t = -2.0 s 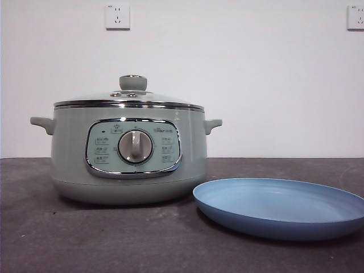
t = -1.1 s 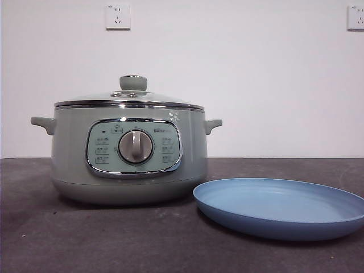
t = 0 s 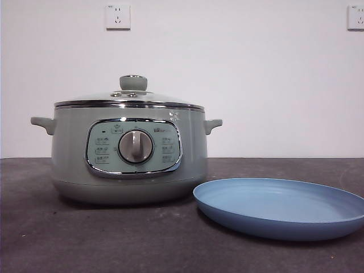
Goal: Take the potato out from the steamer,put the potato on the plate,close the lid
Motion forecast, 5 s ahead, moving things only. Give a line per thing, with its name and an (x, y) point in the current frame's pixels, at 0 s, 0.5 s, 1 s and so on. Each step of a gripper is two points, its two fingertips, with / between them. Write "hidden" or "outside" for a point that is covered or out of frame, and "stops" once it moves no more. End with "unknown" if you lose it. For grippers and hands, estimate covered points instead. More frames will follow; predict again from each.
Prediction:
glass steamer lid with knob: (130, 96) (130, 96) (130, 96) (130, 96) (130, 96) (129, 94) (129, 85) hidden hidden hidden hidden
left gripper: outside outside (50, 12)/(77, 1) (101, 53)/(134, 33) (121, 90)/(153, 84) (122, 86)/(146, 84) (118, 73)/(142, 71) outside outside outside outside
right gripper: outside outside outside outside outside outside outside (208, 0)/(250, 26) (133, 19)/(181, 55) (104, 83)/(154, 101) (103, 130)/(151, 138)

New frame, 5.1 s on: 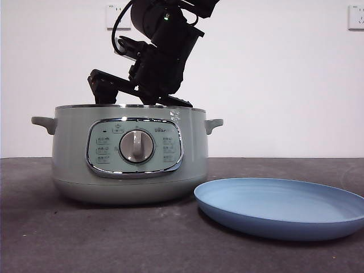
glass steamer lid with knob: hidden hidden hidden hidden hidden hidden (45, 0) (80, 17) (113, 65) (126, 93) (132, 96)
orange-brown potato: hidden hidden (178, 37) (246, 57) (274, 142) (285, 186) (287, 192) stops
left gripper: outside outside outside outside outside outside outside outside (111, 60)/(136, 57) (121, 86)/(144, 84) (126, 89)/(150, 87)
right gripper: (104, 135)/(151, 142) (122, 115)/(152, 121) (156, 26)/(198, 36) (220, 51)/(265, 49) (246, 135)/(291, 131) (257, 177)/(300, 175) (258, 182)/(301, 181) (252, 173)/(306, 179) (266, 68)/(319, 91) outside outside

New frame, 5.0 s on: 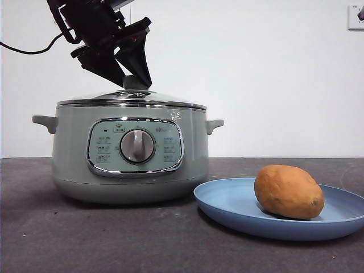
left gripper: (126, 89)/(150, 87) (121, 86)/(159, 77) outside outside outside outside outside outside outside outside outside

